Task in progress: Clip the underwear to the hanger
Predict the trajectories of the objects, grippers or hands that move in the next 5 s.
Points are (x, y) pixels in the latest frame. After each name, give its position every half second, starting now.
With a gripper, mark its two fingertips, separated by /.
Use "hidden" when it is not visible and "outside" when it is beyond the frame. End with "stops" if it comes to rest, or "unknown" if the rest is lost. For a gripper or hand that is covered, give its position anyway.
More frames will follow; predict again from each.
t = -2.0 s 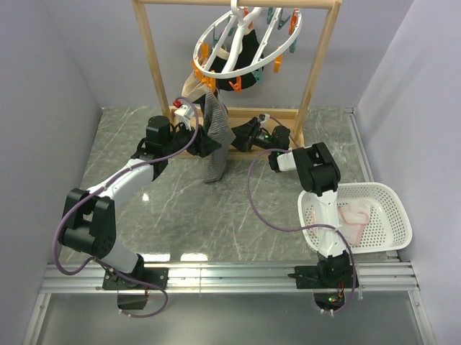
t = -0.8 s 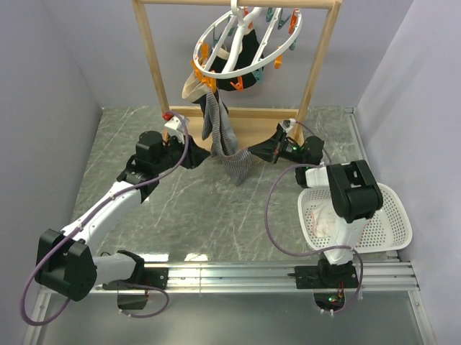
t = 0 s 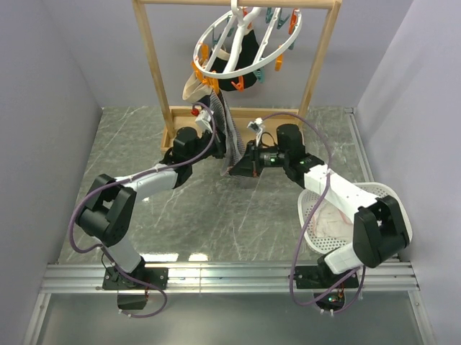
robot's left gripper: (242, 144)/(242, 144) (240, 141)/(242, 141) (222, 144)/(228, 143) (213, 145)/(219, 145) (206, 138)/(214, 143) (237, 113)/(246, 121) (248, 90)/(260, 98) (249, 86)/(259, 91) (248, 93)/(257, 98) (247, 85)/(257, 90) (251, 83)/(255, 85)
robot's right gripper: (230, 171)/(230, 171) (236, 173)/(236, 173) (234, 168)/(236, 168) (232, 167)/(237, 165) (242, 158)/(252, 152) (264, 109)/(276, 102) (261, 95)/(274, 85) (266, 88)/(278, 79) (266, 88)/(276, 79) (265, 87)/(276, 78) (256, 88)/(266, 80)

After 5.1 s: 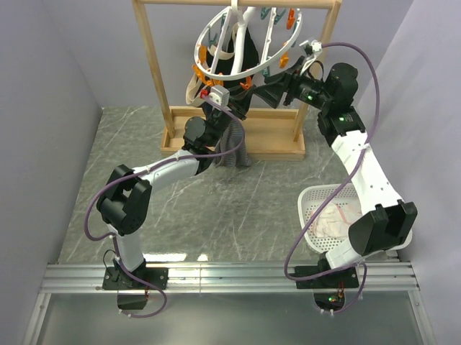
robot's left gripper: (251, 83)/(255, 85) (251, 83)/(255, 85) (251, 84)/(255, 86) (251, 84)/(257, 88) (235, 107)/(244, 114) (193, 152)/(204, 160) (193, 160)/(201, 181) (202, 148)/(198, 166) (209, 134)/(206, 147) (219, 132)/(215, 146) (224, 139)/(218, 155)
robot's right gripper: (253, 89)/(263, 80) (240, 84)/(256, 73) (238, 87)/(253, 77) (243, 79)/(244, 78) stops

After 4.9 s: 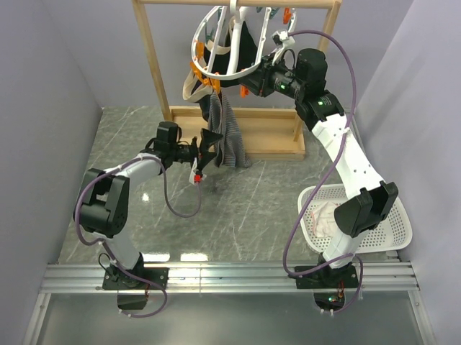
grey striped underwear: (228, 134) (228, 133) (228, 133) (228, 133) (228, 133) (228, 132) (229, 126) (233, 121) (230, 119) (228, 118) (227, 116)
robot's left gripper: (223, 138)/(217, 155) (229, 141)/(221, 158) (229, 144)/(222, 156) (228, 143)/(220, 153) (224, 148)/(224, 148) (229, 148)/(229, 148) (234, 120)/(234, 120) (236, 102)/(236, 102) (235, 93)/(235, 93) (235, 88)/(235, 88) (235, 86)/(235, 86)

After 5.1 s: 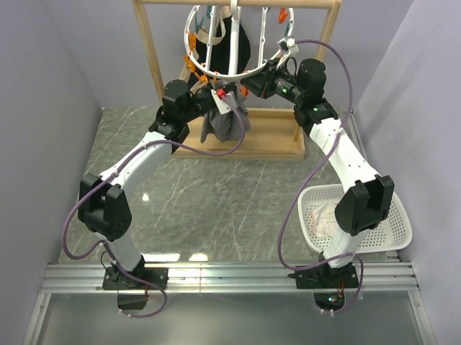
robot's right gripper: (242, 80)/(243, 80) (243, 80)/(245, 80) (242, 79)/(244, 79) (245, 78)/(246, 79) (245, 78)/(247, 78) (246, 78)/(248, 78) (248, 77)/(250, 77) (249, 77)/(250, 77) (249, 77)/(251, 77) (247, 77)/(252, 77) (245, 76)/(254, 77)

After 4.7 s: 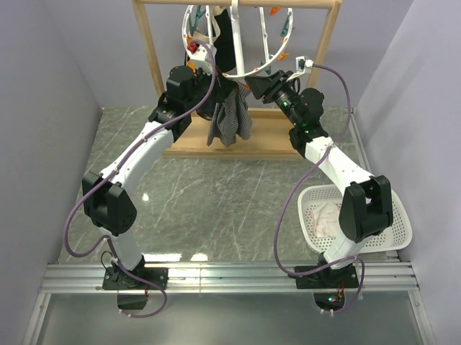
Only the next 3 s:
white round clip hanger: (238, 29) (240, 32) (243, 37) (245, 40) stops
black underwear with beige trim: (214, 62) (216, 64) (218, 68) stops
robot's left gripper: (235, 83)/(235, 83) (237, 84)/(237, 84) (238, 91)/(238, 91) (226, 96)/(240, 105) (201, 111)/(219, 122) (170, 127)/(193, 130) (157, 150)/(181, 154)
robot's right gripper: (247, 76)/(253, 77) (244, 76)/(256, 76) (244, 78)/(258, 78) (245, 85)/(261, 84) (250, 110)/(267, 106) (273, 135)/(294, 128) (279, 166)/(300, 160)

